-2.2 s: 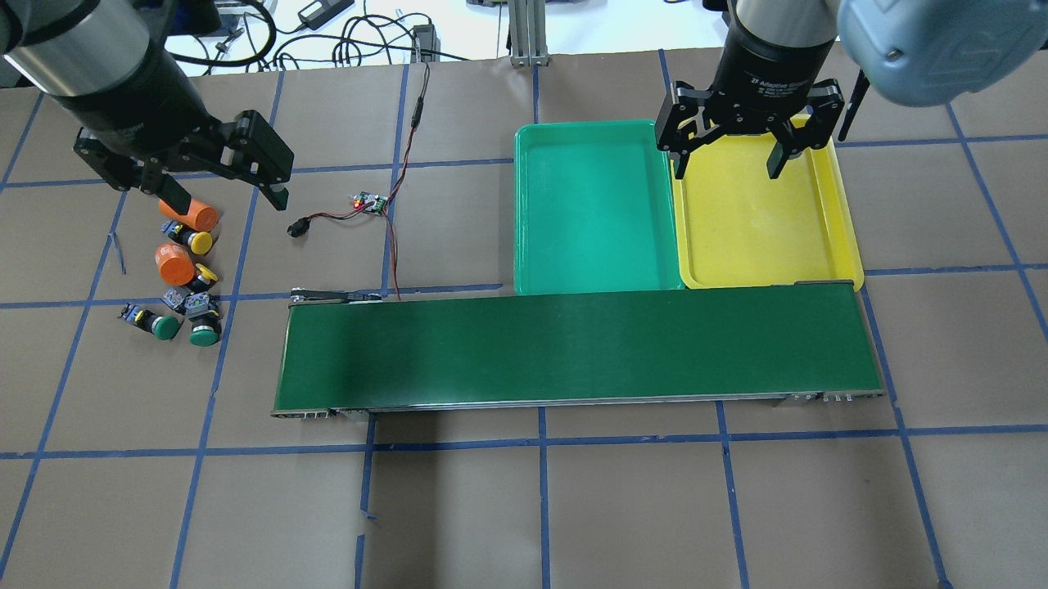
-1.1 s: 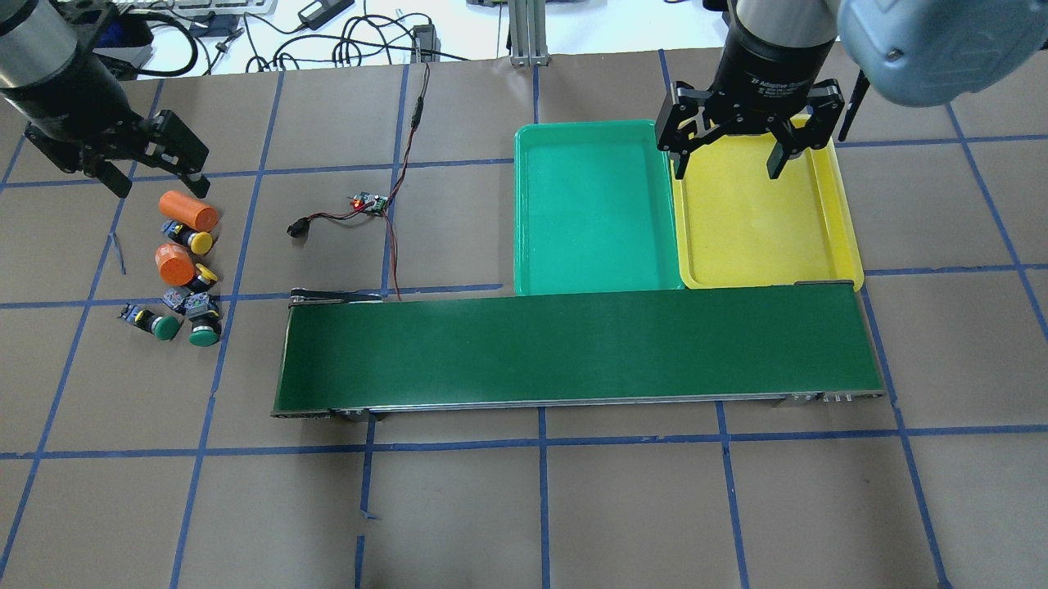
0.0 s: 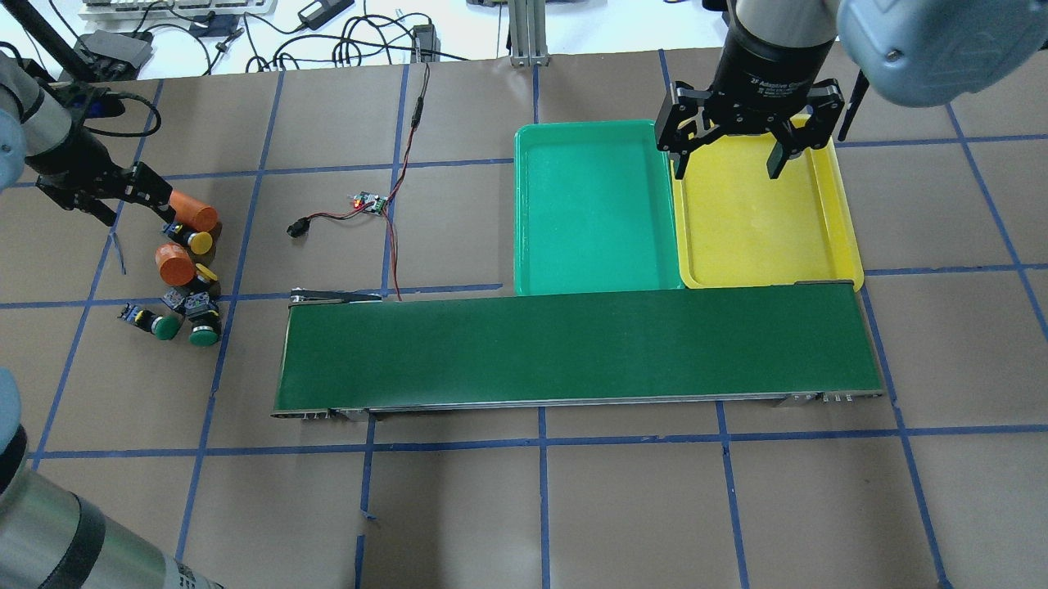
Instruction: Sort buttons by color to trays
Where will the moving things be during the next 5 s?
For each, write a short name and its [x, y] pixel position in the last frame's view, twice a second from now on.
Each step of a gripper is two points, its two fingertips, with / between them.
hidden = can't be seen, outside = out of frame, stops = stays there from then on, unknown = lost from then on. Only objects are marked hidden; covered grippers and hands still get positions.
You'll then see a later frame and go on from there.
orange cylinder marked 4680: [174, 263] [174, 263] [174, 263] [167, 266] [157, 256] [187, 250] [243, 277] [297, 315] [331, 338] [343, 347] [361, 348]
robot's left gripper: [115, 222]/[171, 218] [129, 254]/[182, 236] [143, 273]/[194, 254] [157, 274]/[191, 261] [146, 257]/[175, 246] [171, 258]/[202, 241] [234, 293]/[264, 271] [282, 342]/[307, 316] [316, 357]/[338, 331] [305, 357]/[347, 315] [236, 316]/[299, 286]

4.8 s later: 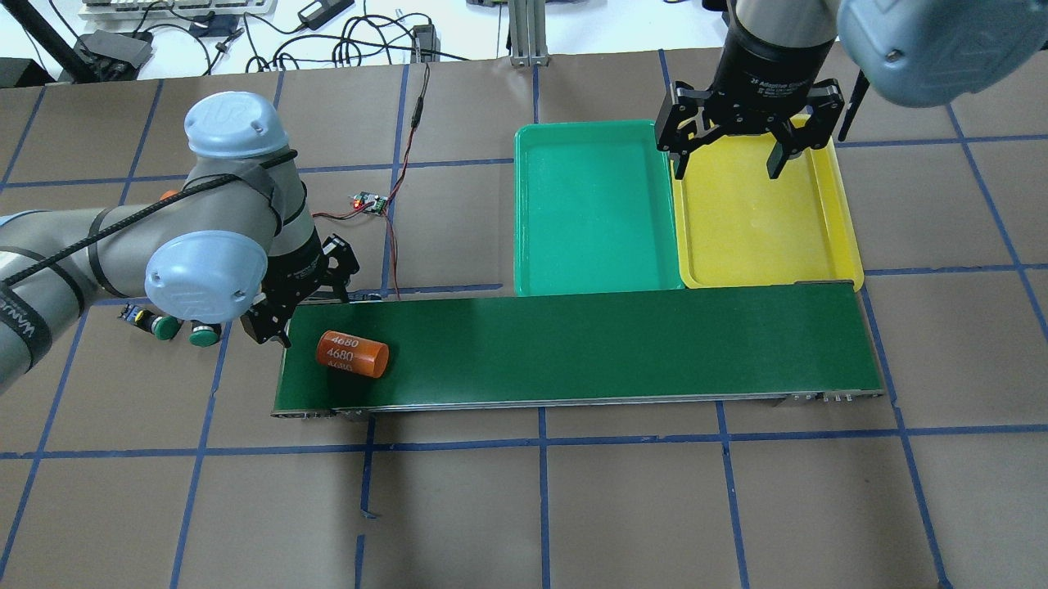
orange cylinder marked 4680: [352, 353] [370, 341] [384, 339] [396, 340] [407, 340] [419, 340] [431, 339] [442, 339] [454, 339] [467, 339] [479, 338]
yellow push button: hidden [190, 288] [190, 288] [190, 288] [190, 288] [190, 288] [188, 278] [190, 267] [244, 277] [313, 319] [339, 342]
robot's left gripper: [286, 341]/[338, 301] [166, 296]/[234, 276] [123, 274]/[186, 269] [149, 264]/[200, 275] [163, 267]/[210, 282] [174, 277]/[216, 290] [184, 278]/[202, 283] [187, 262]/[206, 265] [238, 263]/[260, 263] [312, 316]/[334, 315] [329, 337]/[353, 335]

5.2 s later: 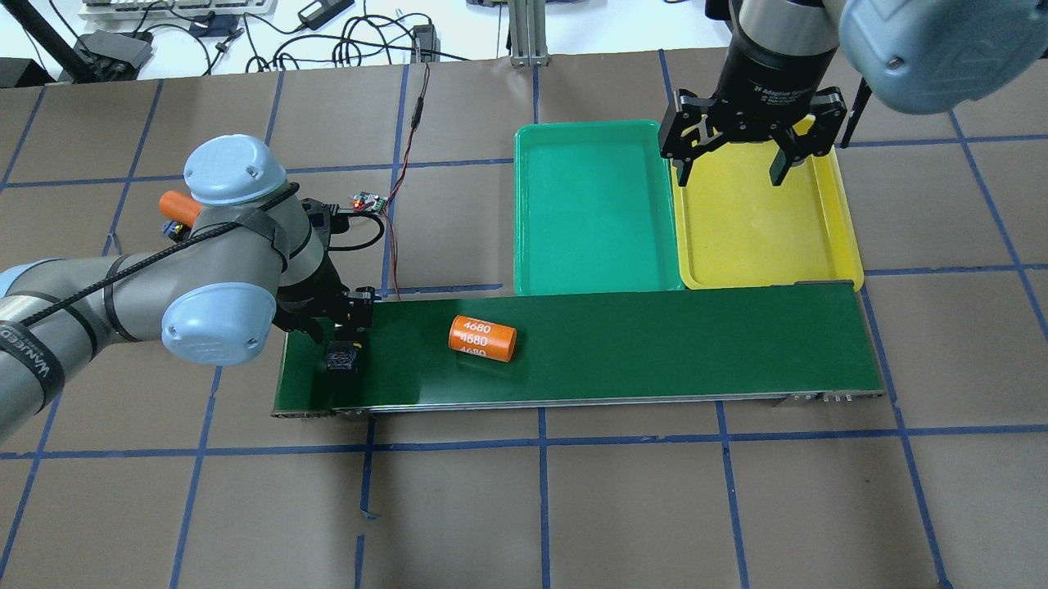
orange cylinder marked 4680: [483, 337] [493, 337] [505, 339] [516, 340] [527, 340] [539, 339] [550, 339] [562, 338] [575, 337] [588, 337] [601, 337]
yellow push button: [344, 345] [356, 343] [368, 342] [378, 342] [390, 341] [401, 341] [413, 340] [424, 339] [435, 339] [448, 338] [460, 338]
green push button: hidden [206, 319] [206, 319] [206, 319] [200, 314] [193, 309] [206, 302] [291, 295] [343, 313] [358, 327] [370, 331]
robot's left gripper: [324, 338]/[358, 336] [268, 296]/[333, 292] [200, 294]/[262, 282] [174, 312]/[230, 304] [184, 319]/[234, 313] [196, 312]/[221, 310] [187, 302]/[214, 299] [289, 287]/[318, 283] [342, 310]/[370, 306] [343, 330]/[374, 326] [309, 317]/[373, 308]
robot's right gripper: [684, 179]/[769, 180] [699, 180]/[785, 181] [704, 191]/[790, 192] [702, 196]/[787, 198] [701, 199]/[787, 201] stops

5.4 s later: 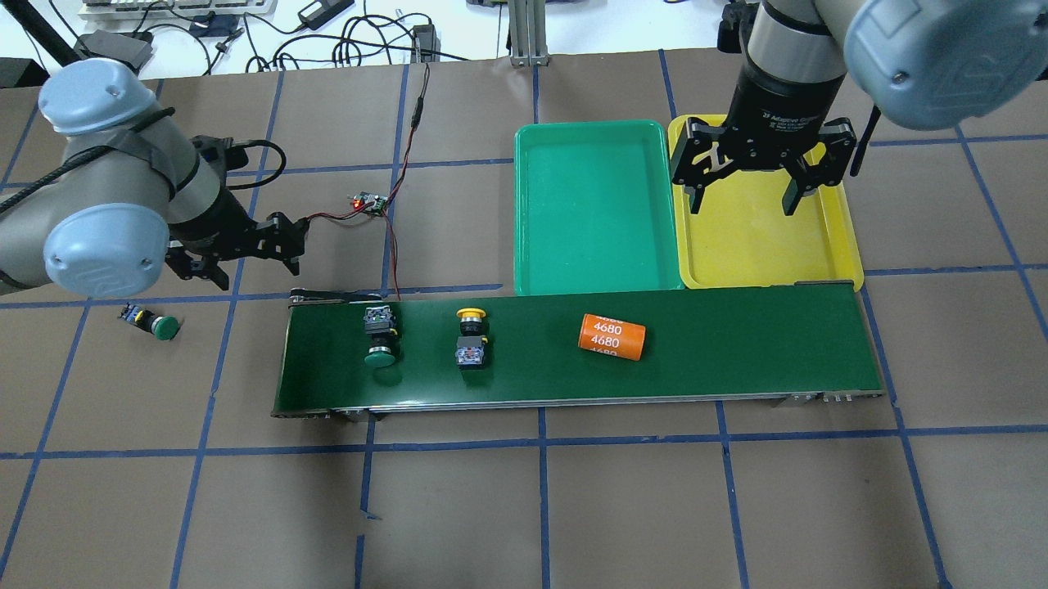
orange cylinder marked 4680: [612, 337] [624, 336] [637, 335] [651, 335] [663, 334] [676, 334] [689, 333] [701, 332] [714, 332] [726, 332] [738, 331]
yellow push button: [472, 337] [484, 337] [497, 336] [509, 335] [521, 334] [533, 334] [546, 334] [559, 334] [570, 334] [582, 333] [594, 332]
green push button: [380, 335] [392, 335] [405, 335] [418, 335] [430, 334] [442, 334] [454, 333] [466, 332] [478, 332] [490, 332] [501, 331]
robot's left gripper: [234, 285]/[298, 271] [145, 293]/[206, 283] [129, 261]/[185, 260] [150, 248]/[200, 250] [160, 244]/[207, 250] [154, 241]/[202, 248] [113, 290]/[164, 294] [108, 309]/[159, 312] [116, 316]/[166, 319] [121, 321]/[170, 324] [122, 323]/[171, 326]
robot's right gripper: [697, 207]/[781, 210] [696, 209]/[781, 211] [696, 209]/[781, 212] [697, 210]/[781, 212] [698, 210]/[782, 213] [698, 220]/[782, 223] [699, 220]/[782, 224] [698, 221]/[782, 224] [698, 222]/[781, 225] [696, 239]/[779, 242] [698, 303]/[781, 305]

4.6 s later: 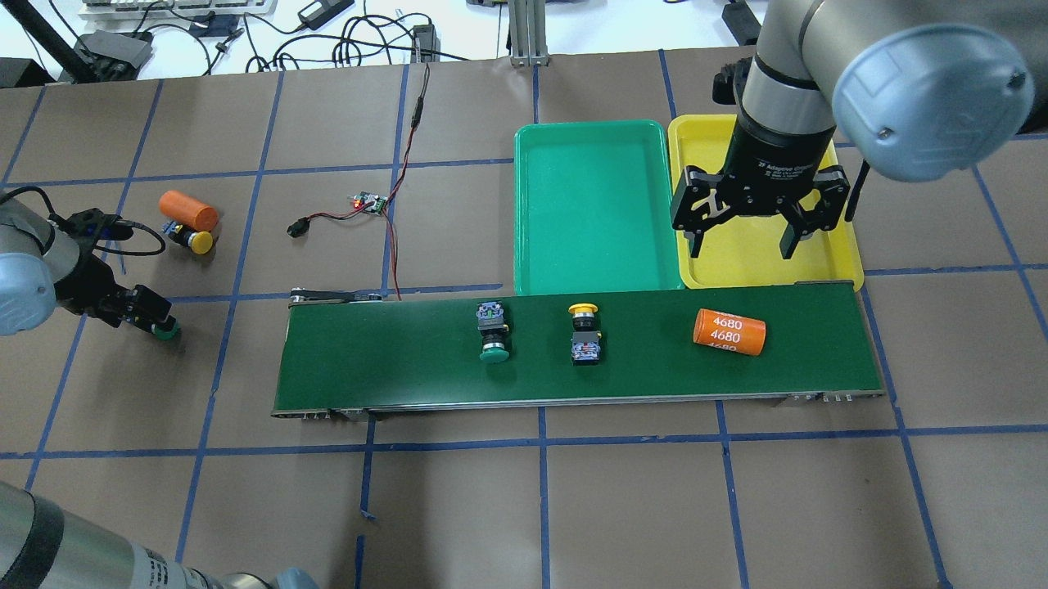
orange cylinder marked 4680: [729, 332] [741, 331] [753, 330] [765, 330] [776, 330] [783, 329] hidden hidden hidden [837, 327] [846, 327]
yellow push button: [585, 332] [597, 332] [607, 332] [619, 330] [631, 330] [643, 330] [654, 330] [667, 329] [681, 328] [717, 258] [732, 228]
green push button: [493, 332] [503, 331] [515, 330] [526, 330] [537, 330] [548, 329] [560, 329] [572, 329] [583, 329] [593, 328] [604, 327]
green push button: [151, 321] [151, 321] [151, 321] [154, 321] [159, 310] [229, 283] [334, 285] [365, 322] [378, 352] [389, 357] [400, 356]
robot's left gripper: [122, 322]/[171, 325] [121, 323]/[170, 326] [122, 323]/[171, 326] [126, 323]/[172, 326] [127, 316]/[170, 318] [198, 287]/[246, 281] [311, 296]/[363, 282] [348, 338]/[400, 323] [296, 312]/[362, 295] [225, 244]/[287, 230] [166, 197]/[219, 198]
robot's right gripper: [696, 251]/[779, 253] [697, 309]/[779, 311] [703, 320]/[782, 316] [693, 284]/[770, 278] [685, 278]/[759, 272] [645, 304]/[714, 296] [635, 329]/[699, 319] [641, 334]/[703, 326] [662, 333]/[691, 329] [698, 268]/[727, 265] [739, 207]/[766, 202]

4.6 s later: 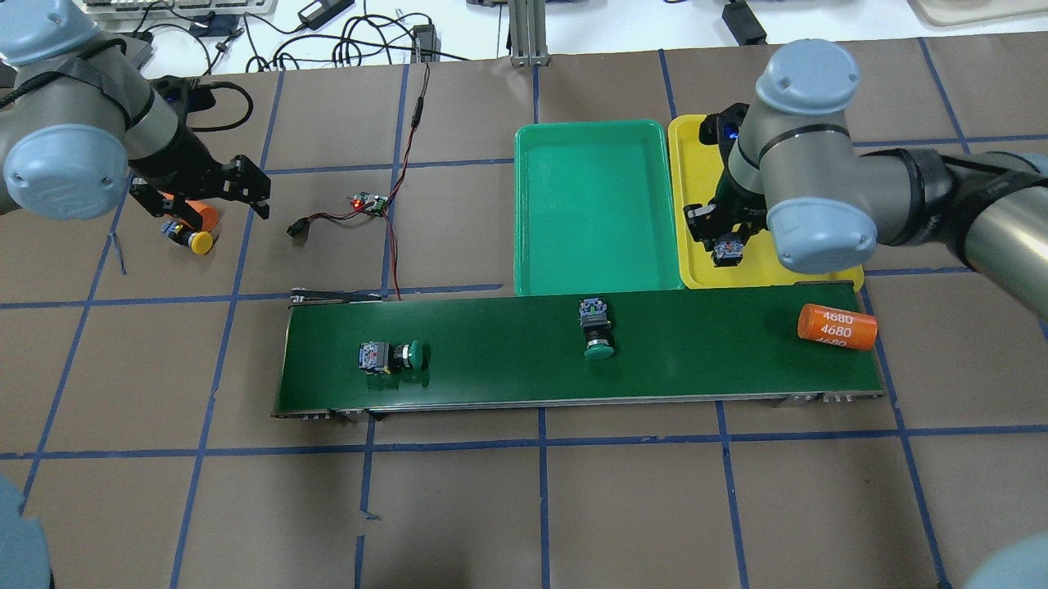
orange cylinder marked 4680: [837, 327] [849, 326] [861, 326] [886, 335] [932, 368] [940, 380] stops
yellow push button: [727, 237] [734, 224] [740, 213] [740, 213] [740, 213] hidden hidden hidden hidden hidden [740, 213]
green push button: [596, 327] [607, 327] [618, 327] [629, 326] [641, 326] [653, 326] [665, 325] [676, 324] [685, 324] [684, 289] [667, 223]
green push button: [391, 357] [402, 356] [414, 355] [425, 355] [436, 353] [448, 353] [458, 353] [470, 353] [482, 353] [493, 353] [505, 352]
yellow push button: [188, 237] [188, 237] [188, 237] [188, 237] [188, 237] [188, 237] [188, 236] [186, 234] [207, 243] [278, 286] [351, 335]
robot's left gripper: [205, 225]/[266, 215] [161, 199]/[212, 203] [170, 224]/[215, 234] [167, 215]/[211, 228] [157, 221]/[201, 234] [156, 225]/[199, 236] [161, 227]/[203, 238] [168, 232]/[202, 240] [175, 240]/[214, 241] [259, 289]/[306, 282] [335, 346]/[386, 336]
robot's right gripper: [709, 245]/[738, 241] [741, 206]/[767, 200] [732, 204]/[780, 190] [726, 209]/[782, 192] [690, 257]/[752, 240] [665, 302]/[729, 287] [655, 313]/[718, 300] [653, 324]/[715, 311] [663, 329]/[708, 319] [673, 307]/[699, 302] [657, 210]/[682, 204]

